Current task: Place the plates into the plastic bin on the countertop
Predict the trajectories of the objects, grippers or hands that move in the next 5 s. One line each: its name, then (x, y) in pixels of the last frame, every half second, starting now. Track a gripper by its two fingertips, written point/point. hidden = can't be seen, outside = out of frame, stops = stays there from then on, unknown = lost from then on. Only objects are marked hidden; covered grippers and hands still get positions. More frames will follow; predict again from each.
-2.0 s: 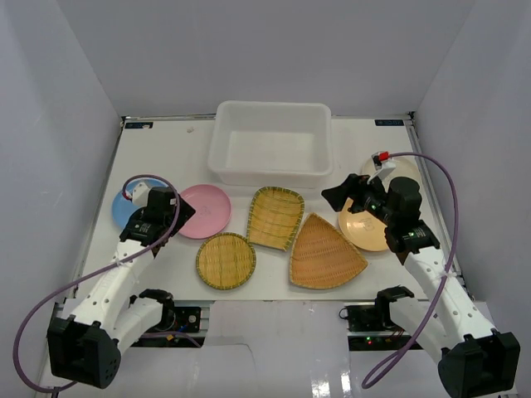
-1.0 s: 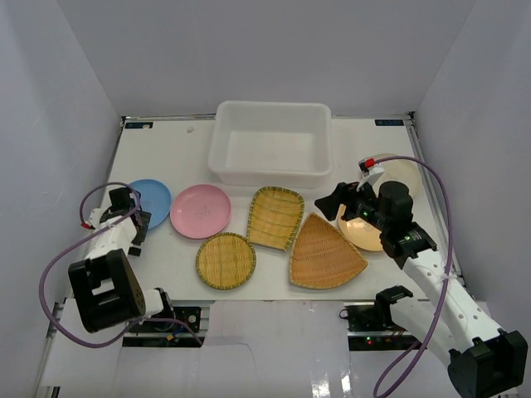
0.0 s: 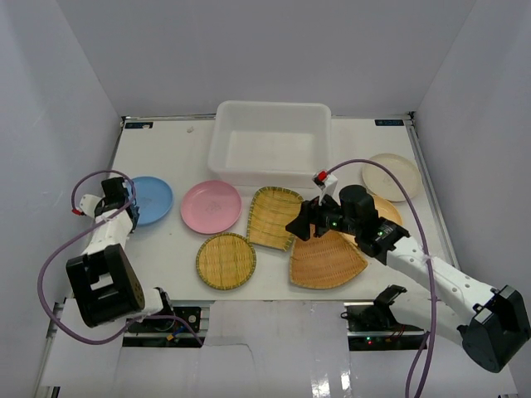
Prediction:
blue plate: (144, 201) (151, 159) (225, 116) (266, 153) (267, 155) (267, 155) (267, 155) (267, 155) (267, 155) (267, 155) hidden
cream plate: (391, 177) (391, 177) (391, 177) (391, 177) (391, 177) (391, 176) (390, 175) (386, 125) (294, 108) (261, 144) (265, 151)
pink plate: (211, 206) (211, 206) (211, 206) (211, 206) (211, 206) (211, 206) (211, 206) (211, 206) (212, 206) (210, 203) (213, 183)
robot's left gripper: (129, 223)/(129, 223) (117, 176)/(117, 176) (207, 134)/(207, 134) (226, 140)/(245, 129) (183, 184)/(202, 173) (181, 229)/(198, 212) (184, 232)/(201, 215) (190, 227)/(204, 214) (187, 231)/(197, 221) (190, 222)/(191, 221) (176, 206)/(176, 205)
robot's right gripper: (285, 227)/(299, 218) (261, 232)/(270, 223) (276, 228)/(286, 219) (300, 204)/(315, 199) (376, 173)/(394, 182) (410, 195)/(423, 210) (402, 193)/(408, 201) (411, 148)/(411, 148) (319, 107)/(319, 107) (276, 141)/(291, 143) (286, 124)/(306, 126)

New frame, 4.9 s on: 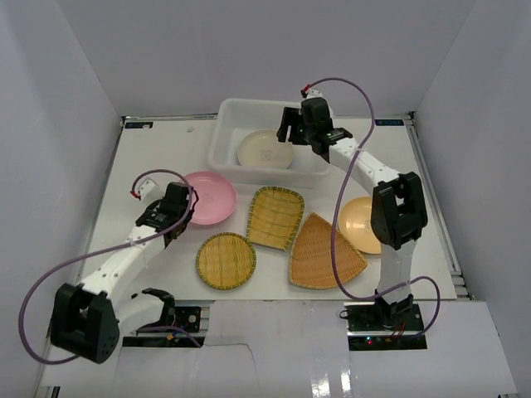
pink plate: (206, 198) (232, 144) (256, 143) (266, 151) (266, 150) (266, 150) hidden hidden hidden hidden hidden
orange plate: (371, 225) (371, 225) (371, 225) (374, 219) (372, 199) (338, 122) (290, 138) (266, 148) stops
rectangular bamboo plate: (275, 217) (275, 217) (275, 217) (275, 217) (275, 217) (275, 217) (275, 217) (275, 217) (275, 211) (280, 184) (280, 148)
robot's left gripper: (181, 215)/(181, 214) (197, 152)/(198, 152) (234, 150)/(235, 149) (244, 113)/(264, 102) (223, 191)/(243, 187) (223, 221)/(243, 215) (237, 216)/(256, 212) (249, 223)/(258, 222) (255, 214)/(255, 214) (253, 195)/(253, 195) (262, 148)/(262, 148)
robot's right gripper: (278, 133)/(297, 135) (370, 159)/(386, 169) (393, 211)/(412, 229) (392, 235)/(404, 248) (409, 222)/(409, 222) (367, 127)/(368, 127) (295, 130)/(295, 130) (293, 130)/(316, 131) (328, 212)/(353, 214) (347, 238)/(371, 249) (344, 261)/(367, 275)

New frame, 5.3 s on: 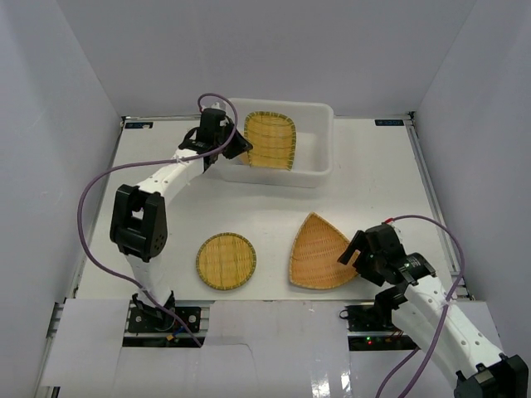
fan-shaped wicker plate: (324, 255) (320, 253) (316, 250) (316, 242) (297, 205) (269, 134) (269, 141) stops
round bamboo plate: (226, 261) (226, 261) (226, 261) (226, 261) (226, 261) (226, 261) (226, 261) (226, 261) (226, 261) (230, 256) (228, 240)
robot's left gripper: (251, 146)/(251, 146) (250, 144)/(250, 144) (238, 131)/(258, 121) (198, 179)/(220, 176) (186, 227)/(210, 216) (183, 251)/(206, 236) (183, 272)/(208, 257) (193, 281)/(216, 266) (202, 281)/(217, 269) (209, 275)/(215, 269) (209, 257)/(211, 255)
robot's right gripper: (339, 260)/(361, 274) (334, 250)/(352, 264) (340, 251)/(348, 259) (344, 245)/(345, 246) (329, 204)/(329, 205) (299, 123)/(300, 124) (295, 133)/(296, 134) (286, 129)/(302, 138) (290, 116)/(307, 122) (294, 123)/(311, 125) (296, 141)/(313, 142)

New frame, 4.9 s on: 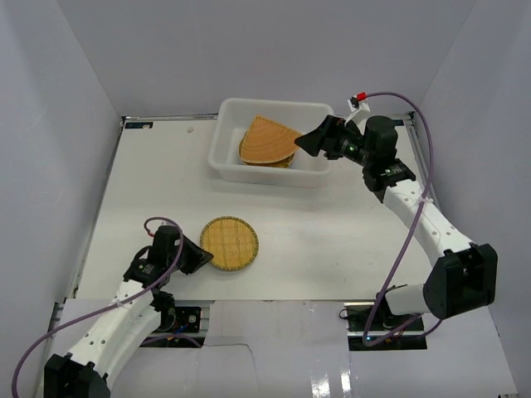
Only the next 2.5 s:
round bamboo plate: (229, 243) (224, 221) (217, 175) (260, 130) (276, 136) (277, 139)
robot's left gripper: (209, 258)/(211, 256) (206, 235)/(207, 233) (192, 193)/(193, 192) (240, 137)/(241, 135) (262, 143)/(267, 138) (248, 117)/(267, 108)
robot's right gripper: (296, 139)/(312, 141) (305, 156)/(322, 156) (315, 187)/(334, 187) (334, 206)/(335, 206) (330, 213)/(338, 212) (327, 205)/(348, 204)

